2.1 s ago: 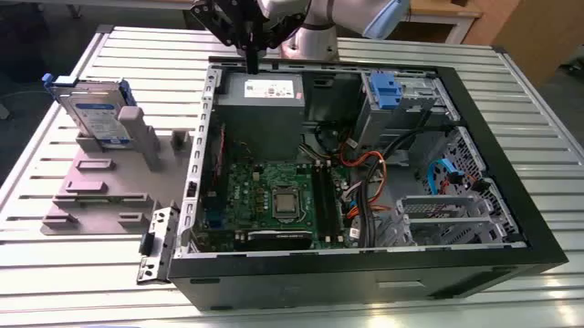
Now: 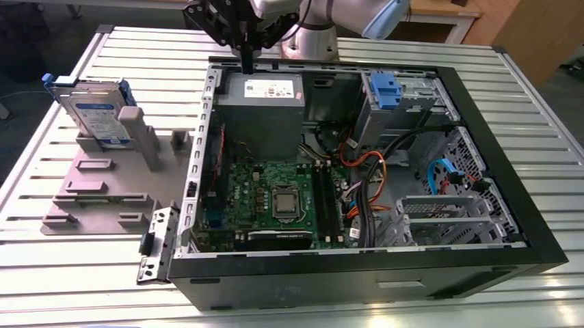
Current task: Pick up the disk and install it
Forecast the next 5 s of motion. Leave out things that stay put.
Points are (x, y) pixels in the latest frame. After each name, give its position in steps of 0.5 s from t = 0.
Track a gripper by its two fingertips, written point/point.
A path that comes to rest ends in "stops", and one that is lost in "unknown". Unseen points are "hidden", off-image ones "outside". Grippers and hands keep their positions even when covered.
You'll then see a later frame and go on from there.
black robot gripper: (245, 73)/(251, 73) (243, 73)/(249, 73) (242, 73)/(247, 73) (240, 73)/(245, 73) (238, 73)/(243, 73) (237, 73)/(243, 73) (236, 73)/(242, 73) (232, 73)/(238, 73) (225, 73)/(231, 73) (216, 73)/(222, 73) (208, 73)/(213, 73)

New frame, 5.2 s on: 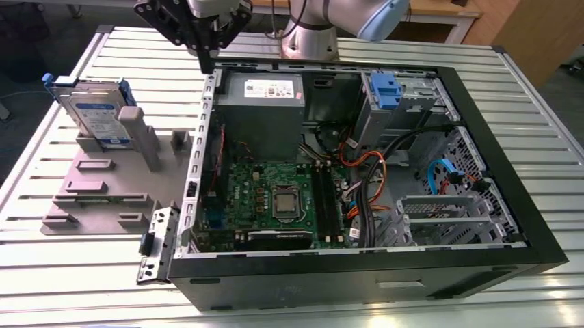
black robot gripper: (204, 73)/(210, 73) (200, 73)/(205, 73) (197, 73)/(202, 73) (195, 73)/(201, 73) (193, 74)/(199, 74) (191, 74)/(196, 74) (188, 74)/(194, 74) (187, 74)/(193, 74) stops

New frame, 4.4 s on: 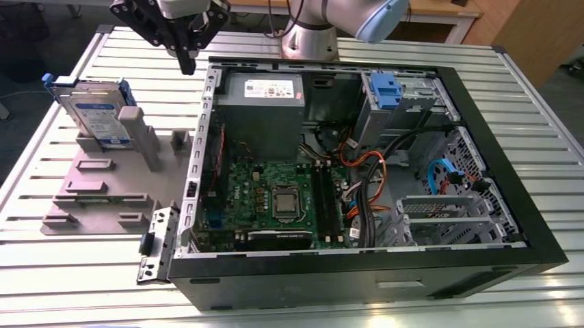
black robot gripper: (185, 74)/(191, 74) (184, 74)/(189, 74) (182, 74)/(188, 74) (181, 74)/(187, 74) (179, 74)/(185, 74) (178, 74)/(184, 74) (176, 74)/(181, 74) (173, 74)/(178, 74) (170, 74)/(176, 74) (166, 75)/(173, 75) (160, 75)/(166, 75)

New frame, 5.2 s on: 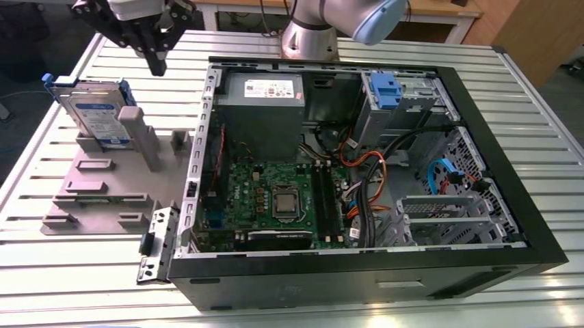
black robot gripper: (156, 75)/(162, 75) (147, 75)/(153, 75) (139, 76)/(145, 76) (132, 77)/(139, 77) (132, 77)/(138, 77) (132, 77)/(138, 77) (131, 78)/(136, 78) (122, 78)/(128, 78) (114, 78)/(120, 78) (105, 79)/(111, 79) (97, 79)/(103, 79)

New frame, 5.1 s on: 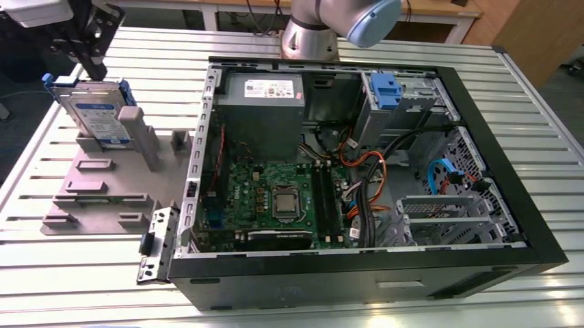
black robot gripper: (95, 79)/(101, 79) (90, 78)/(96, 78) (86, 77)/(92, 76) (81, 76)/(87, 75) stops

